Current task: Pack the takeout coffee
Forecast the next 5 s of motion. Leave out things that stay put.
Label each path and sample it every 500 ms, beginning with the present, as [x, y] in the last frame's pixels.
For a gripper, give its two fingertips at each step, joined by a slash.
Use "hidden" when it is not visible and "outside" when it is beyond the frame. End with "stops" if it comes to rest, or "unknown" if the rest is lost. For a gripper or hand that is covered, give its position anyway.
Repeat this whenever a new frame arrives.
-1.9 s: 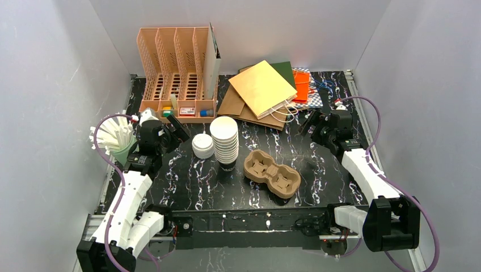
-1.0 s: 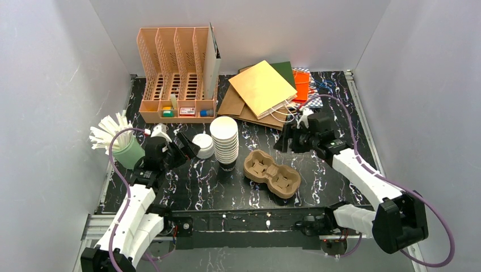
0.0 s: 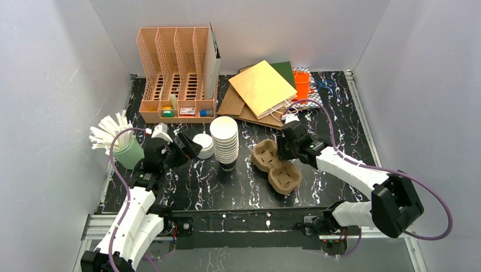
brown pulp cup carrier stack: [277, 167] [306, 144] [310, 145] [310, 146] [306, 147] [302, 148] [299, 148] [291, 149] [285, 150] stops
robot's right gripper: [278, 153]/[285, 152] [320, 139]/[326, 142] [324, 127]/[335, 136] [313, 125]/[326, 133] [296, 134]/[315, 139] [297, 142]/[310, 143] [291, 142]/[299, 140] [275, 144]/[290, 139] [277, 130]/[293, 129] [277, 135]/[293, 136] [277, 134]/[289, 135]

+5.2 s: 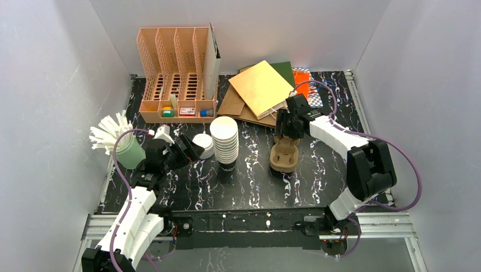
brown pulp cup carrier stack: [285, 149] [294, 147] [310, 143] [316, 140] stops
stack of paper cups: [225, 143] [225, 143] [225, 143] [225, 143] [225, 143] [225, 143] [225, 143] [225, 143] [224, 142] [223, 139] [218, 132]
robot's left gripper: [187, 157]/[204, 148] [188, 157]/[204, 149] [188, 157]/[204, 149] [191, 160]/[206, 152] [196, 164]/[208, 157] [198, 166]/[214, 163] [202, 164]/[219, 167] [207, 164]/[227, 172] [212, 160]/[231, 167] [210, 158]/[228, 163] [202, 155]/[221, 158]
robot's right gripper: [276, 133]/[290, 136] [288, 134]/[305, 139] [312, 124]/[326, 132] [318, 115]/[334, 126] [270, 132]/[282, 132] [258, 153]/[267, 148] [259, 146]/[270, 139] [260, 147]/[270, 140] [254, 159]/[261, 154] [242, 165]/[247, 161] [228, 154]/[233, 150]

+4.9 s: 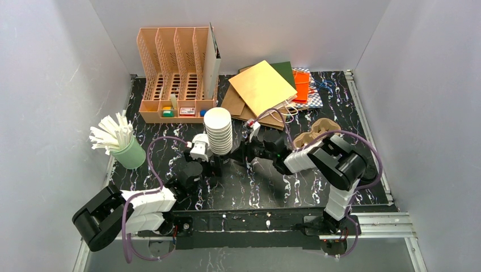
stack of paper cups: [219, 133] [211, 125] [202, 117] stops
stack of white lids: [201, 145] [195, 142] [188, 138] [186, 137] [186, 137] [186, 137] [186, 137] hidden [186, 137] stops
tan paper bag with white handles: [262, 89] [262, 89] [262, 89] [262, 89] [262, 89] [258, 87] [256, 86] [259, 94] [255, 104] stops
robot's left gripper: [203, 155]/[222, 158] [192, 153]/[211, 152] [191, 152]/[210, 150] [194, 151]/[213, 148] [194, 158]/[213, 153] [194, 160]/[215, 156] [197, 150]/[217, 151] [217, 123]/[237, 130] [256, 123]/[272, 137] [266, 140]/[274, 160] [271, 138]/[274, 149]
robot's right gripper: [229, 154]/[233, 151] [216, 146]/[220, 143] [211, 140]/[215, 137] [247, 115]/[255, 115] [275, 95]/[287, 102] [274, 101]/[283, 109] [276, 97]/[276, 97] [276, 89]/[276, 89] [283, 113]/[293, 115] [313, 119]/[325, 124] [318, 116]/[331, 121]

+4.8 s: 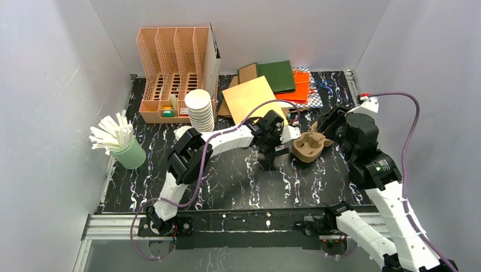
tan paper bag with white handles: [255, 106] [255, 108] [261, 120] [266, 125] [269, 129] [254, 134] [247, 141] [247, 153] [250, 151] [257, 148] [264, 136]
robot's left gripper: [269, 136]/[274, 156] [274, 139]/[274, 140] [282, 110]/[282, 111] [289, 105]/[290, 106] [283, 98]/[284, 98] [255, 96]/[256, 97] [249, 111]/[250, 112] [248, 124]/[249, 124] [249, 122]/[250, 122] [227, 120]/[235, 122] [235, 107]/[247, 111]
robot's right gripper: [319, 116]/[332, 121] [312, 120]/[324, 124] [301, 123]/[310, 125] [283, 125]/[283, 125] [291, 124]/[291, 124] [303, 124]/[303, 124] [286, 124]/[287, 124] [266, 131]/[275, 132] [265, 137]/[274, 138] [271, 129]/[271, 129] [281, 117]/[281, 117]

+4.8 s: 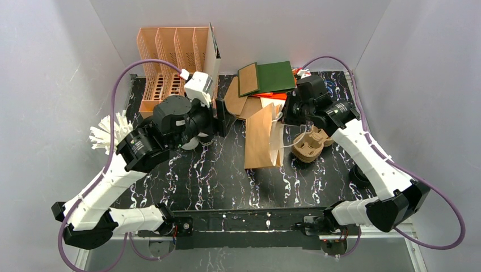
tan paper bag with white handles: [264, 137] [266, 132] [265, 131] [265, 131] [265, 132] [262, 132] [257, 127] [261, 127] [264, 128] stops
robot's left gripper: [218, 110]/[236, 115] [280, 127]/[289, 131] [284, 132]/[285, 132] [267, 120]/[272, 122] [257, 118]/[269, 123] [250, 118]/[252, 119] [244, 112]/[246, 112] [234, 111]/[235, 111] [230, 111]/[231, 112] [229, 109]/[230, 109] [230, 107]/[231, 107]
robot's right gripper: [278, 118]/[278, 118] [283, 115]/[283, 115] [282, 113]/[282, 113] [282, 113]/[282, 113] [280, 114]/[280, 114] [286, 114]/[287, 114] [273, 120]/[290, 121] [276, 124]/[288, 125] [285, 124]/[298, 124] [291, 121]/[303, 121] [294, 117]/[305, 117]

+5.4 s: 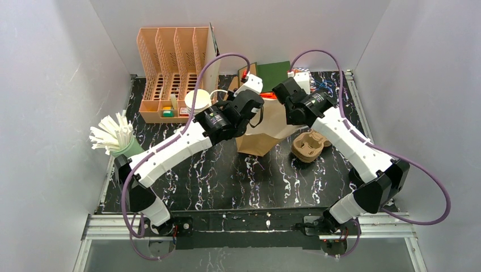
tan paper bag with white handles: [265, 127] [257, 128] [251, 134] [248, 145] [246, 145] [246, 145] [246, 146] [246, 145] [248, 144] [245, 146] [244, 146]
robot's left gripper: [228, 105]/[229, 106] [231, 106]/[232, 107] [240, 112]/[242, 112] [235, 110]/[242, 113] [229, 114]/[242, 120] [225, 117]/[237, 122] [231, 123]/[232, 123] [235, 120]/[236, 121] [233, 122]/[234, 122] stops
robot's right gripper: [297, 118]/[308, 117] [286, 117]/[302, 116] [271, 121]/[287, 118] [273, 118]/[287, 116] [262, 116]/[279, 109] [254, 113]/[272, 102] [251, 112]/[269, 101] [250, 118]/[264, 108] [266, 107]/[276, 104] [262, 110]/[283, 104] [263, 105]/[285, 101]

